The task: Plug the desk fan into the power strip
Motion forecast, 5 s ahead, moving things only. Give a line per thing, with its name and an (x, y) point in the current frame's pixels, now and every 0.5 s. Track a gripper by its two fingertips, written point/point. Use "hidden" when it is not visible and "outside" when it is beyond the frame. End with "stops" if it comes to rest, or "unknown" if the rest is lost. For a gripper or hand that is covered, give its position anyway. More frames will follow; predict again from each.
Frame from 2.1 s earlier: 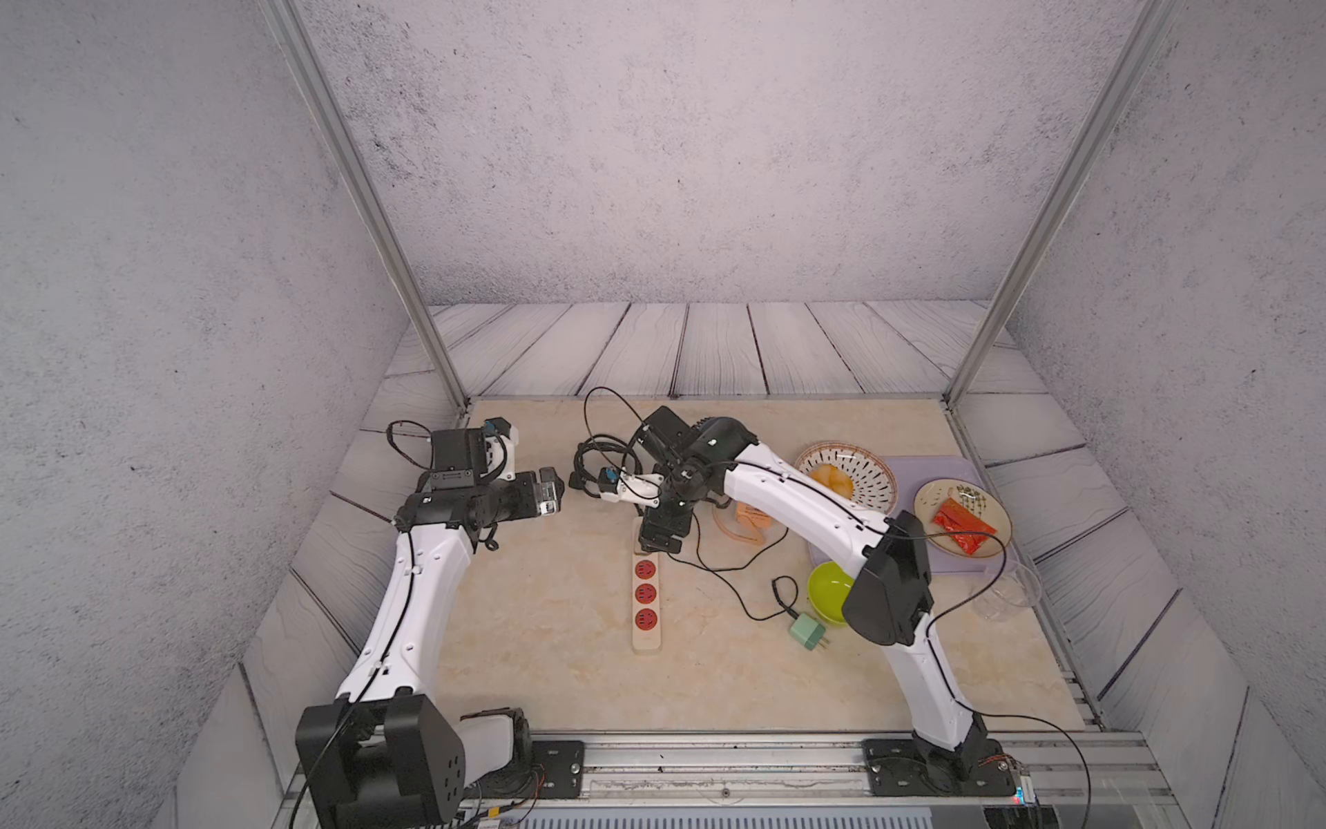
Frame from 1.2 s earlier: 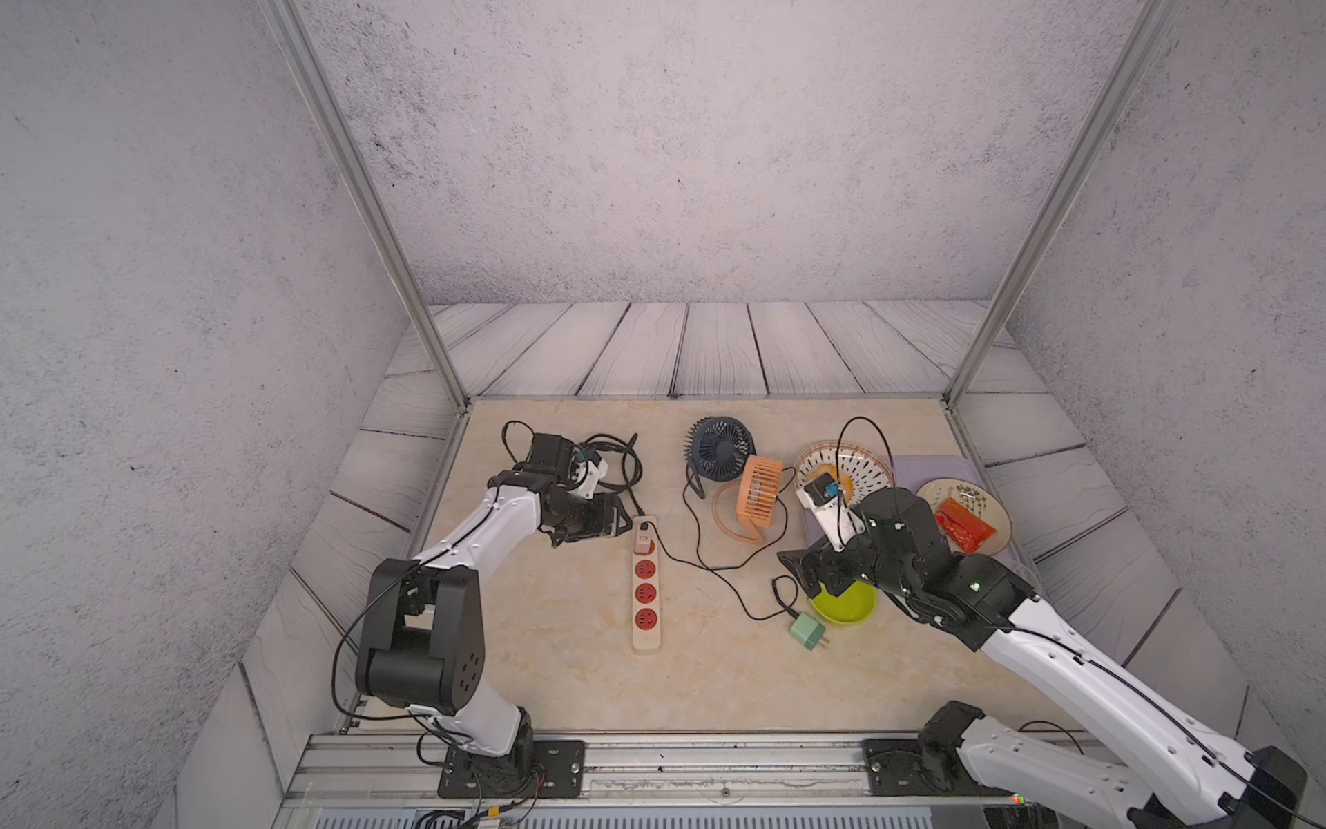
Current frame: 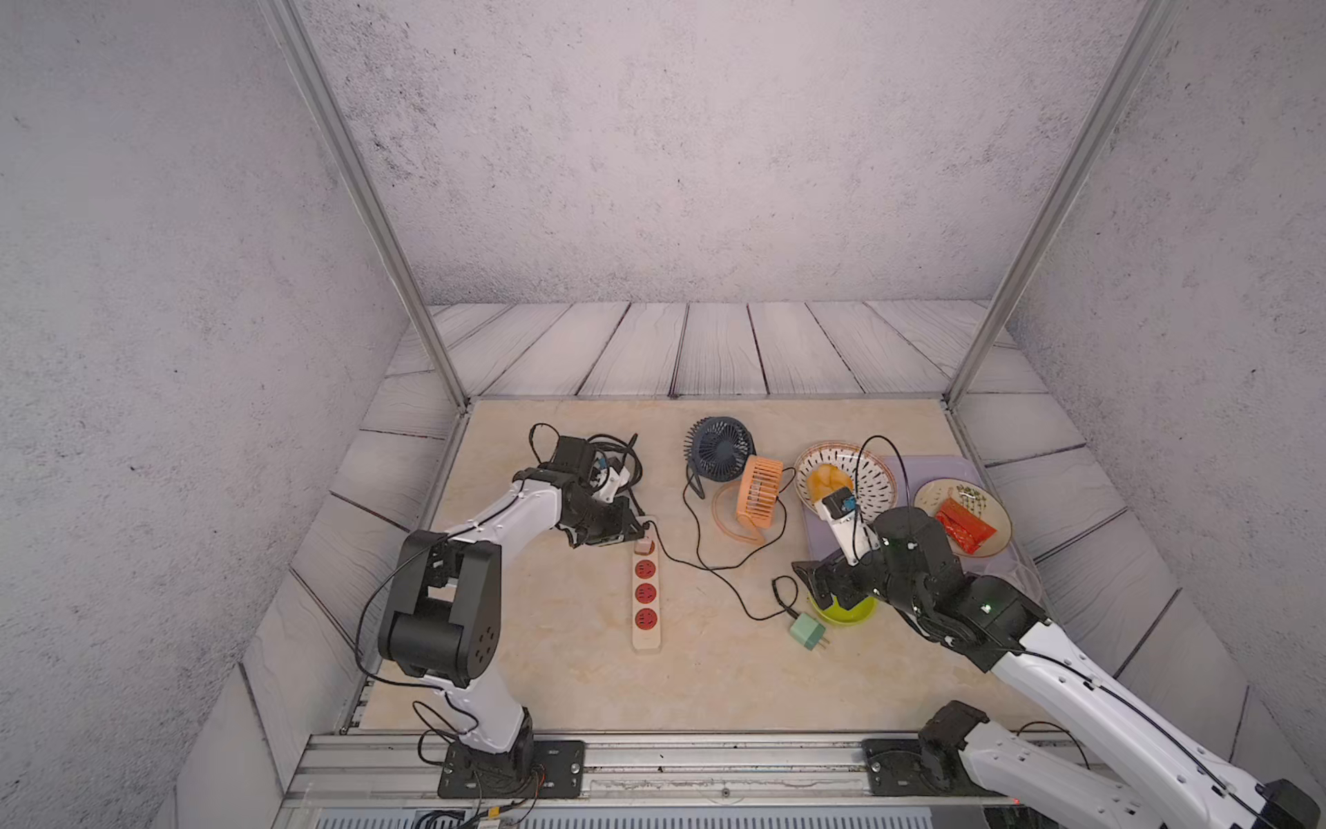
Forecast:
robot's left gripper: (635, 538)/(641, 537) (636, 541)/(640, 540) (607, 536)/(627, 534) (598, 497)/(627, 522) (631, 501)/(630, 542) (642, 517)/(635, 555) (642, 527)/(637, 555) stops

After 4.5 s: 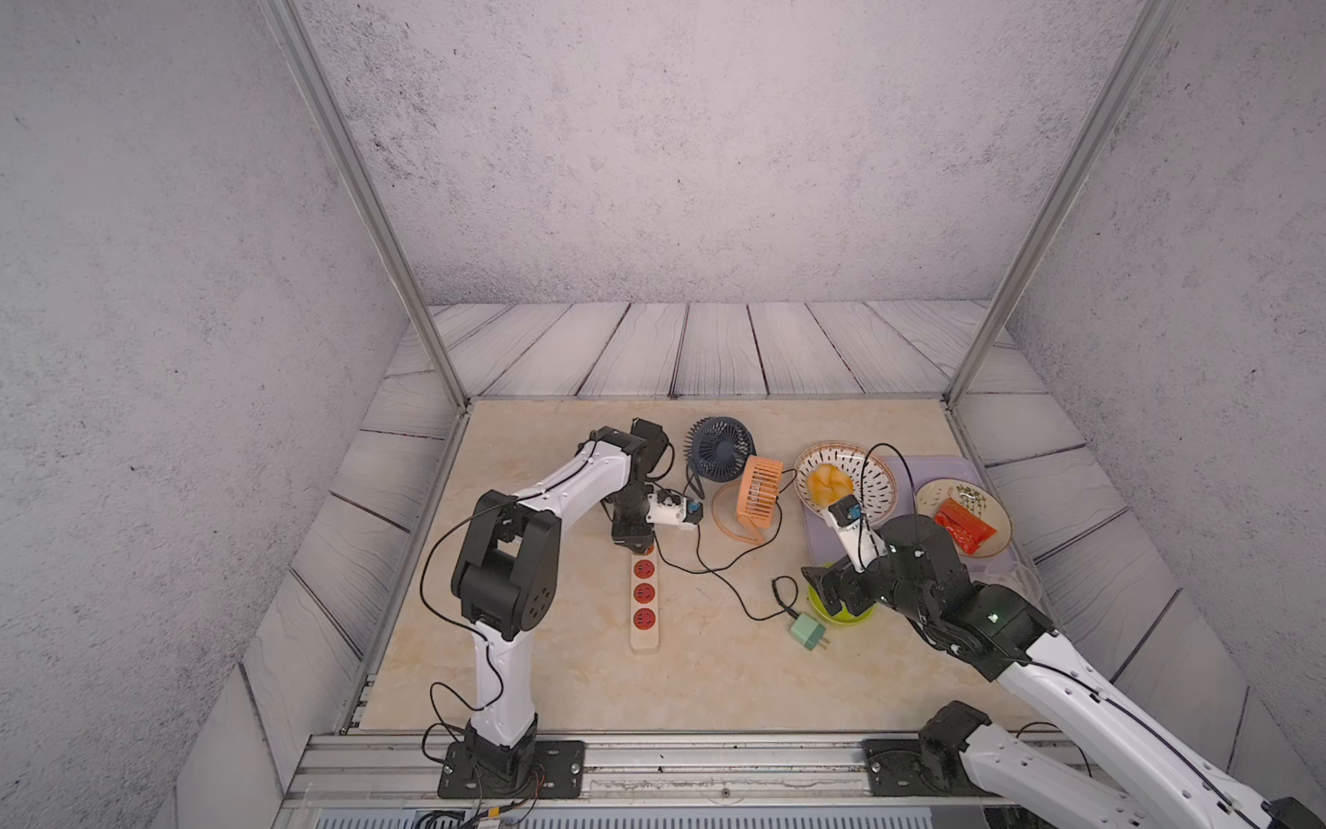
green plug adapter: (808, 630) (808, 630) (808, 630) (808, 630) (808, 630) (808, 630) (808, 630) (807, 631) (806, 632) (792, 624) (782, 619)
robot's left gripper: (640, 531)/(639, 552) (640, 531)/(639, 551) (639, 533)/(638, 553) (639, 531)/(638, 551) (629, 516)/(629, 557) (619, 501)/(623, 553) (611, 516)/(631, 572) (586, 510)/(626, 535) (584, 498)/(621, 513) stops
robot's right gripper: (805, 570)/(851, 539) (805, 569)/(851, 539) (808, 571)/(854, 541) (809, 572)/(855, 542) (818, 575)/(865, 548) (818, 596)/(859, 583) (806, 636)/(846, 633) (800, 649)/(839, 649) (792, 637)/(830, 635) (775, 643)/(811, 638) (756, 636)/(794, 627)

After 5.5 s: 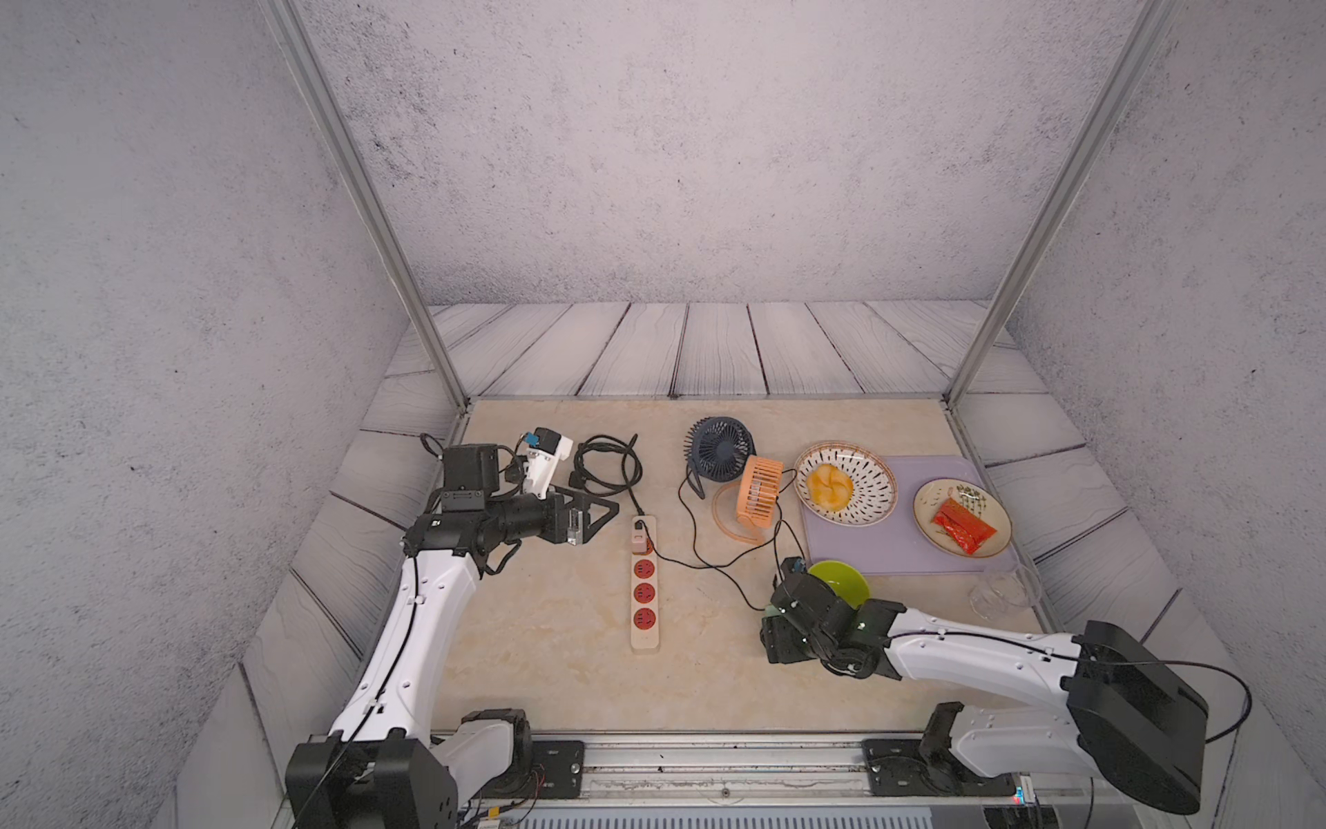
green plug adapter: (779, 618) hidden hidden (768, 589) (752, 583) (737, 576) (731, 567) stops
robot's left gripper: (581, 497)/(616, 507) (573, 496)/(611, 501) (580, 498)/(615, 508) (603, 471)/(631, 513) (674, 499)/(673, 566) (701, 519)/(691, 582) (719, 527)/(706, 584) (719, 527)/(709, 582) (733, 528)/(722, 585) (734, 536)/(725, 579) (733, 538)/(727, 570)
robot's right gripper: (763, 635)/(802, 629) (768, 629)/(795, 624) (769, 622)/(785, 619) (758, 601)/(769, 588) (744, 600)/(749, 580) (734, 602)/(737, 580) (726, 588)/(729, 567) (732, 579)/(736, 558) stops

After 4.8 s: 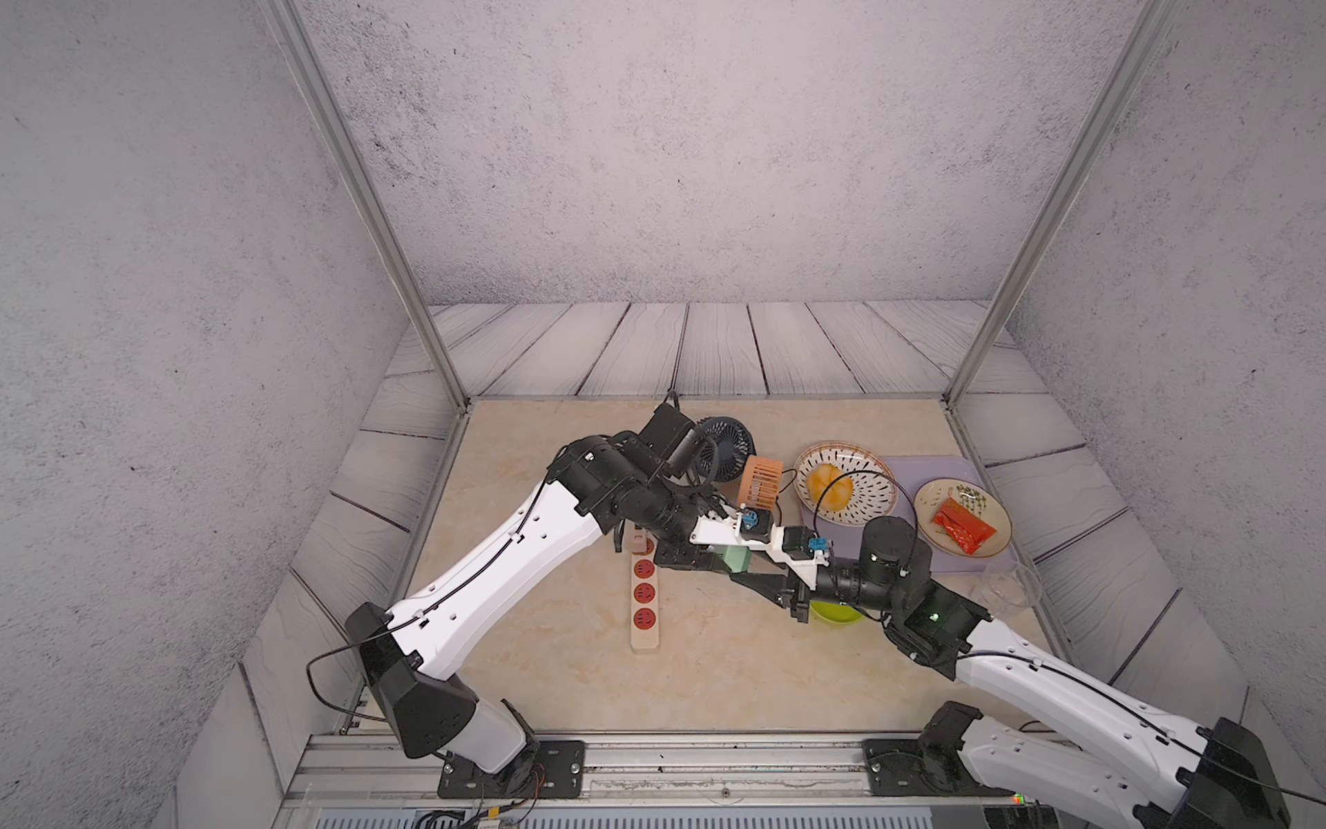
green plug adapter: (736, 558) (731, 558) (675, 574) hidden hidden hidden hidden hidden hidden hidden hidden
robot's left gripper: (734, 539)/(727, 571) (730, 537)/(723, 569) (675, 554)/(669, 584) (632, 570)/(631, 597) stops
robot's right gripper: (732, 574)/(736, 554) (732, 579)/(741, 541) (785, 584)/(819, 532) (826, 560)/(881, 529) (842, 556)/(903, 533) stops

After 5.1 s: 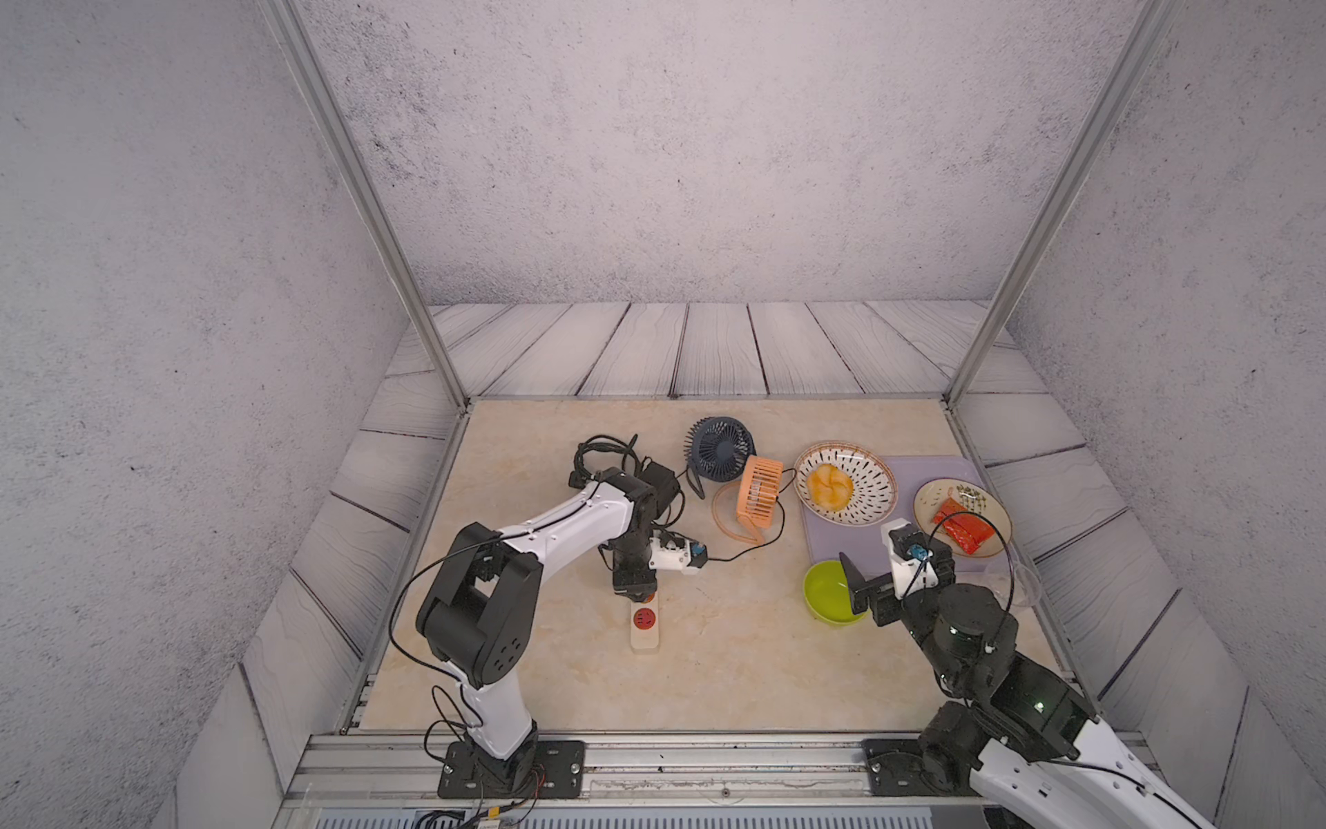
robot's left gripper: (637, 579)/(638, 602) (639, 581)/(640, 605) (640, 582)/(640, 605) (641, 577)/(641, 601) (647, 550)/(649, 586) (648, 542)/(654, 601) (658, 534)/(671, 593) (688, 507)/(712, 534) (686, 456)/(708, 475) (584, 429)/(621, 435) (517, 507)/(564, 502)
robot's right gripper: (841, 554)/(901, 532) (842, 554)/(902, 532) (845, 555)/(906, 532) (844, 555)/(905, 532) (842, 556)/(903, 533) (838, 557)/(898, 533) (836, 557)/(895, 533) (836, 556)/(896, 533) (832, 553)/(892, 530) (844, 530)/(906, 519) (859, 516)/(918, 512)

